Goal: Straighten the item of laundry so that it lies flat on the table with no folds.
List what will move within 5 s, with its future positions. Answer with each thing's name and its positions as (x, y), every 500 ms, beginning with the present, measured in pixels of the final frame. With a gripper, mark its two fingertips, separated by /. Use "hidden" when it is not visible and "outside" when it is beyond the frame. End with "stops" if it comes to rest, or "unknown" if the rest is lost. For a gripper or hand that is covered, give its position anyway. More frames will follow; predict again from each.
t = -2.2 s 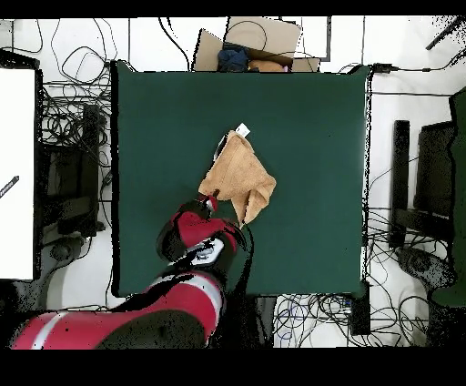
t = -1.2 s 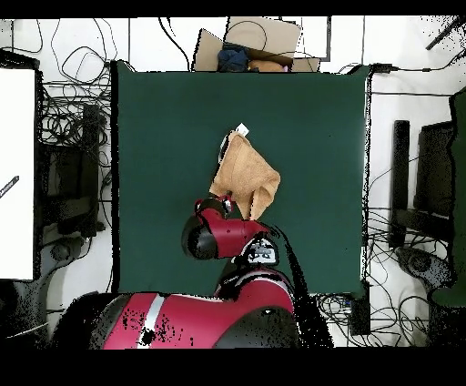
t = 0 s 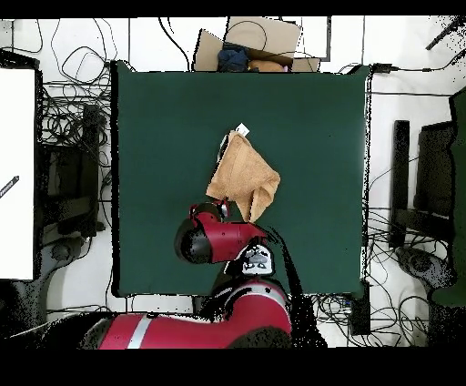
gripper: (208, 202)/(221, 200) (200, 213)/(213, 210) (196, 211)/(209, 208) (193, 217)/(205, 213) (190, 223)/(202, 219) (191, 223)/(203, 219) (191, 222)/(203, 218) (191, 222)/(203, 219) (193, 220)/(205, 217) (195, 216)/(207, 213) (199, 210)/(211, 207)

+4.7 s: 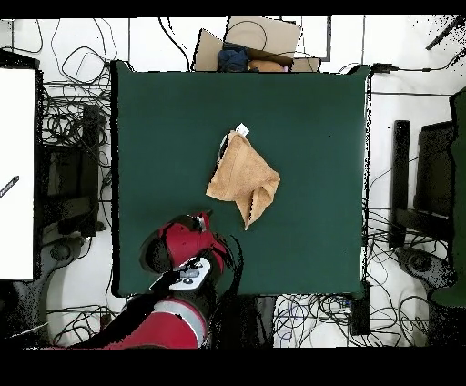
gripper: (195, 214)/(207, 211) (202, 208)/(214, 205) (202, 207)/(214, 204) (202, 207)/(214, 204) (204, 201)/(215, 198) (206, 195)/(217, 192) (208, 192)/(220, 189) (209, 192)/(220, 189) (211, 191)/(219, 189) (215, 190)/(215, 190) (215, 190)/(215, 190)

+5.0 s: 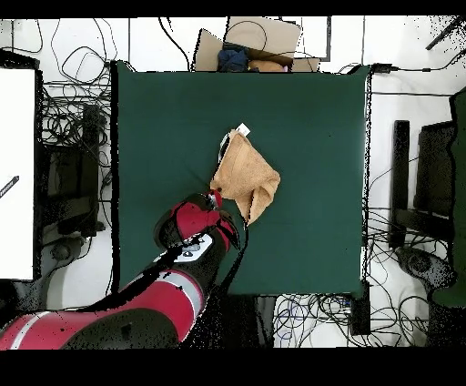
tan towel: (245, 175) (245, 175) (245, 175) (248, 172) (249, 171) (248, 171) (243, 173) (233, 177) (225, 180) (216, 185) (208, 191)
gripper: (215, 190)/(215, 190) (215, 190)/(215, 190) (215, 190)/(215, 190) (216, 182)/(216, 182) (216, 173)/(216, 173) (219, 169)/(219, 169) (216, 177)/(216, 177) (200, 192)/(200, 192) (193, 193)/(193, 193) (185, 199)/(185, 199) (175, 206)/(175, 206)

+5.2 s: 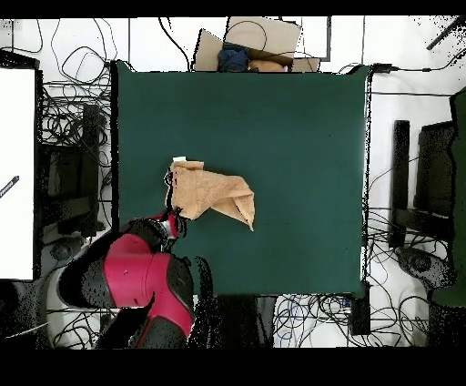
tan towel: (207, 192) (208, 194) (208, 194) (209, 194) (207, 195) (204, 198) (202, 200) (199, 203) (194, 207) (193, 211) (194, 213)
gripper: (174, 209)/(174, 209) (179, 213)/(179, 213) (182, 217)/(182, 217) (186, 221)/(186, 221) (183, 228)/(183, 228) (175, 235)/(175, 235) (171, 237)/(171, 237) (165, 237)/(165, 237) (159, 244)/(159, 244) (160, 252)/(160, 252) (163, 255)/(163, 255)

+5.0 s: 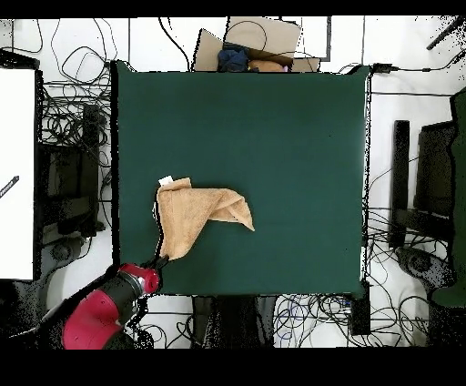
tan towel: (194, 213) (193, 215) (191, 212) (191, 210) (192, 208) (190, 212) (192, 211) (191, 214) (185, 226) (179, 243) (177, 245)
gripper: (164, 255)/(164, 255) (159, 254)/(159, 254) (154, 248)/(154, 248) (155, 241)/(155, 241) (155, 245)/(155, 245) (151, 252)/(151, 252) (163, 252)/(163, 252) (159, 256)/(159, 256) (141, 273)/(141, 273) (133, 287)/(133, 287) (130, 282)/(130, 282)

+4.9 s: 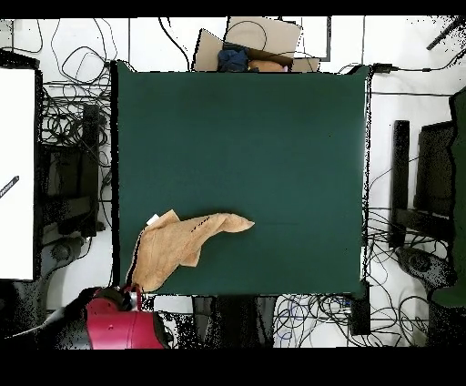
tan towel: (177, 245) (175, 248) (167, 254) (155, 255) (145, 256) (132, 261) (115, 277) (114, 277) (120, 264) (121, 261) (122, 256)
gripper: (131, 284)/(131, 284) (125, 280)/(125, 280) (114, 284)/(114, 284) (106, 285)/(106, 285) (97, 285)/(97, 285) (89, 290)/(89, 290) (74, 312)/(74, 312) (73, 313)/(73, 313) (83, 298)/(83, 298) (83, 298)/(83, 298) (83, 292)/(83, 292)

